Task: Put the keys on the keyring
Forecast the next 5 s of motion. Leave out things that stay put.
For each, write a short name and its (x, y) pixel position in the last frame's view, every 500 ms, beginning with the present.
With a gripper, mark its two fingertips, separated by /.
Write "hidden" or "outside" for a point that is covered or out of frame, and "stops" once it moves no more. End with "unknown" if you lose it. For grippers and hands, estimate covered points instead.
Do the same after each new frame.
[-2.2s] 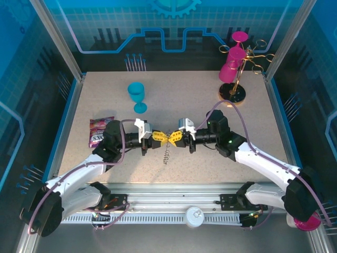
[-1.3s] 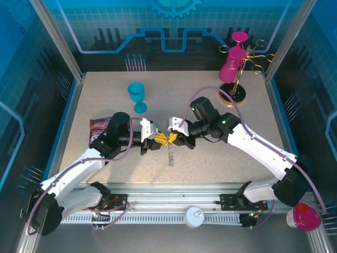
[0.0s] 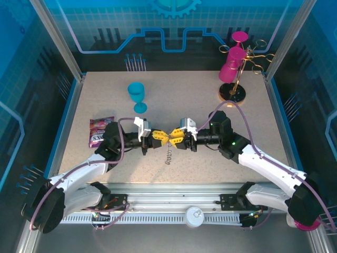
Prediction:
robot's left gripper: (169, 137)/(169, 138) (168, 138)/(168, 140) (167, 141)/(167, 142) (167, 143)/(167, 144) (167, 142)/(167, 143) (167, 139)/(167, 139) (167, 138)/(167, 139) (164, 139)/(164, 144) (166, 141)/(166, 145) (166, 143)/(166, 143) (165, 147)/(165, 147)
robot's right gripper: (171, 141)/(171, 136) (171, 139)/(171, 139) (170, 142)/(170, 142) (171, 144)/(171, 143) (174, 148)/(175, 141) (170, 143)/(171, 138) (170, 140)/(170, 140) (169, 142)/(169, 142) (168, 141)/(168, 141) (167, 143)/(167, 143) (170, 143)/(170, 140)

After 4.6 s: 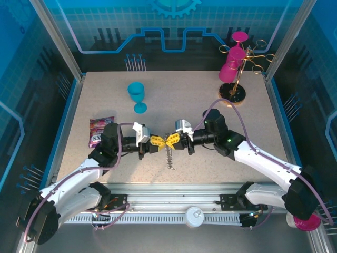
metal keyring holder with rings: (168, 151) (168, 154) (166, 153) (166, 153) (167, 154) (166, 155) (167, 154) (165, 153) (166, 153) (160, 147) (145, 139)
robot's left gripper: (166, 143)/(166, 143) (166, 147)/(166, 148) (165, 146)/(165, 147) (165, 146)/(165, 147) (165, 146)/(165, 147) (165, 147)/(165, 147) (165, 147)/(165, 147) (165, 146)/(165, 148) (165, 147)/(165, 147) (159, 142)/(159, 142) (137, 129)/(138, 130)
robot's right gripper: (167, 143)/(167, 143) (170, 143)/(170, 140) (172, 147)/(172, 142) (169, 148)/(169, 143) (167, 146)/(167, 146) (166, 148)/(166, 146) (168, 147)/(168, 145) (167, 147)/(167, 147) (167, 147)/(167, 146) (177, 138)/(181, 129) (167, 145)/(172, 139)

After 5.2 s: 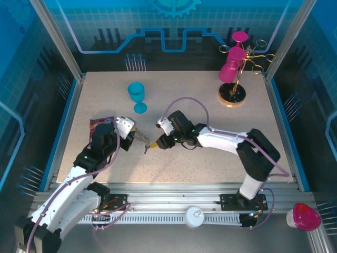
metal keyring holder with rings: (138, 135) (134, 134) (133, 137) (132, 136) (132, 136) (133, 136) (134, 137) (134, 137) (134, 137) (138, 137) (148, 140)
key with yellow tag: (150, 147) (149, 147) (148, 147) (148, 147) (153, 149) (159, 150) (160, 150) (160, 151) (160, 151) (165, 147) (172, 141)
robot's left gripper: (134, 128)/(134, 128) (127, 127)/(127, 127) (126, 127)/(126, 127) (126, 127)/(126, 127) (125, 127)/(126, 127) (127, 128)/(127, 128) (128, 128)/(128, 129) (128, 129)/(128, 129) (128, 129)/(128, 129) (129, 129)/(129, 129) (145, 133)/(145, 133)
robot's right gripper: (158, 143)/(162, 138) (151, 144)/(155, 142) (149, 145)/(153, 143) (148, 146)/(152, 144) (159, 150)/(163, 147) (161, 148)/(165, 144) (161, 151)/(165, 148) (161, 150)/(163, 149) (162, 151)/(163, 150) (162, 150)/(162, 150) (173, 137)/(173, 137)

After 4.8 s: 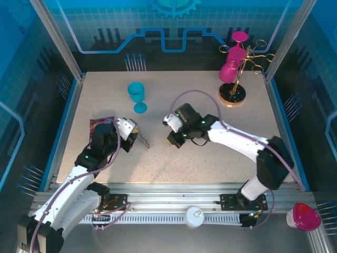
metal keyring holder with rings: (141, 137) (155, 144) (161, 146) (162, 147) (163, 146) (163, 146) (163, 146) (165, 149) stops
robot's left gripper: (137, 130)/(137, 130) (159, 142)/(159, 143) (161, 140)/(161, 140) (161, 139)/(161, 139) (161, 139)/(161, 140) (161, 139)/(161, 139) (161, 137)/(161, 137) (164, 140)/(164, 141) stops
robot's right gripper: (169, 140)/(169, 140) (173, 135)/(173, 135) (168, 140)/(168, 140) (165, 139)/(165, 139) (165, 138)/(165, 138) (166, 137)/(166, 137) (166, 137)/(169, 132) (173, 145)/(174, 138) (168, 145)/(168, 139) (166, 142)/(166, 141) (165, 142)/(165, 142)

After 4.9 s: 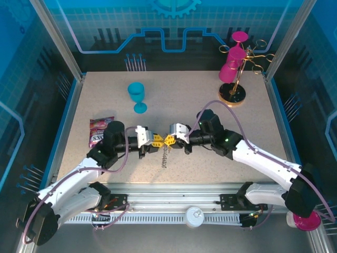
robot's right gripper: (166, 142)/(166, 142) (164, 145)/(164, 143) (169, 146)/(170, 140) (168, 144)/(168, 143) (169, 145)/(169, 139) (166, 146)/(166, 141) (166, 144)/(166, 144) (166, 145)/(166, 144) (166, 145)/(166, 145) (171, 147)/(171, 140) (169, 145)/(169, 142)

